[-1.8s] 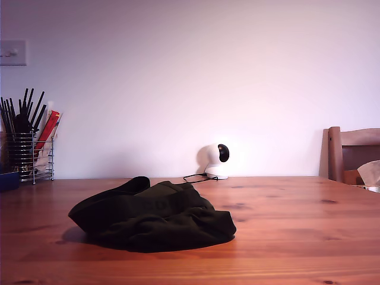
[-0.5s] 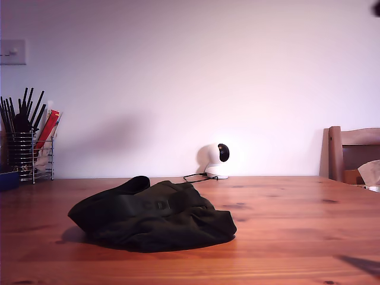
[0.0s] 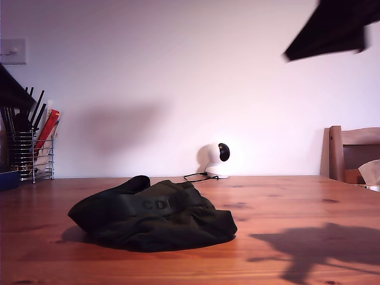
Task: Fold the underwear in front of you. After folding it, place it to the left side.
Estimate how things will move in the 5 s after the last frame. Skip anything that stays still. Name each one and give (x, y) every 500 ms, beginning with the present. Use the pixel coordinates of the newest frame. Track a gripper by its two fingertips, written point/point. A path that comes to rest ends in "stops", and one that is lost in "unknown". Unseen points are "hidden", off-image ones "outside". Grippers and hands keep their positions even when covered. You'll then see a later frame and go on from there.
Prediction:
dark olive boxer briefs: (154, 216) (154, 216) (154, 216) (154, 216) (154, 216) (154, 216) (155, 217) (158, 221) stops
left gripper: (33, 105)/(34, 102) (48, 116)/(49, 114) (62, 128)/(64, 125) (74, 137)/(76, 134) (72, 139)/(75, 136) (70, 141)/(73, 138) (70, 141)/(73, 138) (78, 142)/(81, 139) (87, 142)/(90, 140) (123, 162)/(126, 159) (132, 168)/(135, 165)
right gripper: (284, 55)/(289, 61) (248, 87)/(254, 91) (212, 119)/(219, 121) (183, 146)/(191, 147) (178, 186)/(185, 187) (176, 187)/(183, 188) (181, 215)/(188, 214) (188, 223)/(195, 221) (195, 232)/(202, 229) (195, 212)/(204, 210) (191, 211)/(199, 209)

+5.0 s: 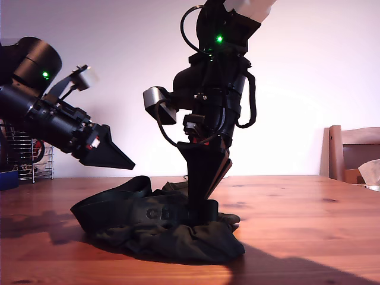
dark olive boxer briefs: (159, 223) (159, 223) (166, 220) (172, 185) (178, 151) (175, 138) (171, 129) (170, 134) (171, 156) (172, 173) (169, 174)
left gripper: (132, 168)/(135, 165) (141, 188)/(144, 185) (132, 185)/(135, 182) (126, 138)/(130, 135) (121, 91)/(125, 88) (113, 77)/(117, 74) (107, 67)/(111, 65) (101, 72)/(104, 70) (90, 104)/(94, 101) (87, 129)/(91, 126) (103, 130)/(107, 127)
right gripper: (191, 211)/(199, 209) (191, 211)/(199, 209) (207, 212)/(214, 210) (219, 167)/(225, 165) (231, 122)/(236, 120) (233, 93)/(238, 92) (232, 75)/(237, 74) (234, 81)/(239, 79) (241, 114)/(247, 112) (242, 135)/(248, 133) (223, 129)/(227, 127)

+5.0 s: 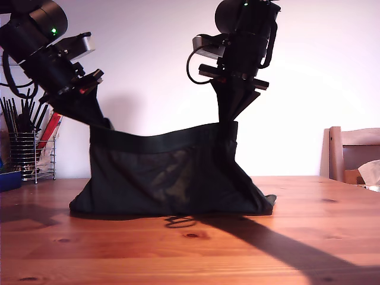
dark olive boxer briefs: (169, 174) (164, 170) (164, 177) (162, 186) (156, 200) (149, 219) (147, 231) (148, 232) stops
left gripper: (103, 130)/(107, 127) (106, 119)/(109, 116) (81, 138)/(85, 134) (61, 156)/(66, 152) (54, 173)/(58, 169) (35, 206)/(41, 201) (26, 217)/(33, 211) (31, 195)/(39, 188) (53, 171)/(61, 165) (116, 173)/(124, 169) (161, 166)/(168, 164)
right gripper: (223, 129)/(227, 127) (214, 123)/(219, 122) (223, 132)/(230, 130) (233, 147)/(240, 145) (243, 174)/(251, 173) (254, 201)/(265, 199) (268, 237)/(287, 237) (267, 207)/(289, 211) (263, 156)/(284, 165) (281, 155)/(302, 167) (270, 171)/(289, 181)

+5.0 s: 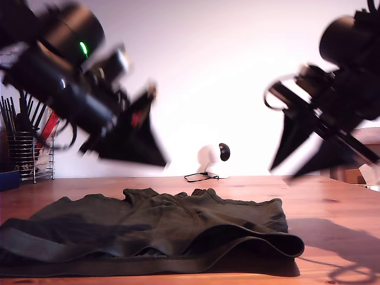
dark olive boxer briefs: (148, 233) (148, 233) (148, 233) (148, 235) (148, 237) (148, 241) (149, 245) stops
left gripper: (161, 166)/(168, 164) (115, 202)/(120, 199) (77, 231)/(82, 227) (84, 224)/(89, 221) (94, 217)/(98, 215) (114, 213)/(119, 211) (130, 210)/(137, 207) (135, 186)/(141, 183) (133, 166)/(136, 164) (92, 167)/(97, 162) (68, 198)/(74, 193)
right gripper: (270, 171)/(289, 181) (255, 197)/(267, 203) (244, 220)/(250, 221) (229, 230)/(237, 232) (208, 241)/(216, 245) (159, 261)/(167, 265) (126, 266)/(137, 270) (148, 222)/(158, 225) (168, 184)/(173, 187) (198, 167)/(203, 172) (228, 209)/(235, 215)

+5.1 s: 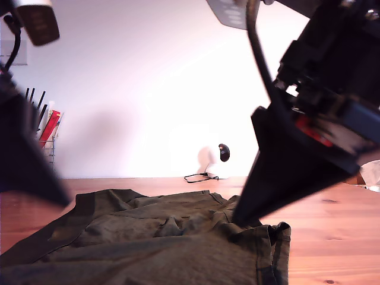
dark olive boxer briefs: (150, 245) (150, 245) (150, 245) (150, 245) (150, 245) (150, 243) (150, 240) (148, 237) (145, 234) (142, 231) (140, 230)
left gripper: (64, 206)/(70, 201) (44, 249)/(59, 233) (31, 279)/(52, 265) (50, 284)/(65, 284) (37, 284)/(46, 284) (66, 251)/(75, 246) (84, 220)/(92, 215) (89, 196)/(98, 192) (76, 184)/(85, 181) (64, 173)/(73, 169) (51, 169)/(60, 166)
right gripper: (233, 220)/(241, 226) (231, 242)/(240, 250) (233, 263)/(244, 271) (237, 271)/(248, 278) (224, 255)/(233, 263) (202, 249)/(210, 255) (139, 218)/(147, 223) (111, 210)/(119, 215) (133, 239)/(142, 242) (156, 268)/(165, 269) (187, 284)/(198, 284)

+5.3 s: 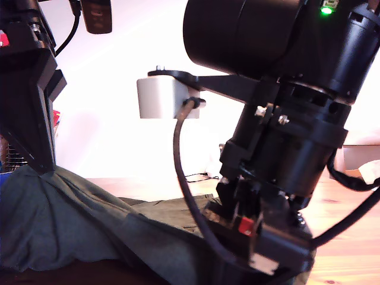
dark olive boxer briefs: (140, 232) (142, 236) (150, 217) (151, 211) (151, 211) (148, 196) (145, 211) (140, 205) (138, 207) (137, 208) (137, 211)
left gripper: (43, 173)/(53, 170) (18, 187)/(28, 184) (2, 199)/(4, 194) (0, 178)/(0, 174) (0, 150)/(0, 145) (50, 137)/(58, 133) (59, 159)/(65, 156) (68, 157)/(74, 154) (73, 165)/(78, 163) (77, 174)/(82, 171) (83, 179)/(87, 176)
right gripper: (214, 284)/(227, 284) (229, 268)/(240, 274) (215, 190)/(222, 196) (223, 168)/(232, 174) (240, 164)/(252, 171) (220, 129)/(226, 134) (201, 154)/(207, 157) (209, 155)/(214, 158) (205, 156)/(210, 159) (201, 157)/(205, 160) (204, 166)/(208, 168)

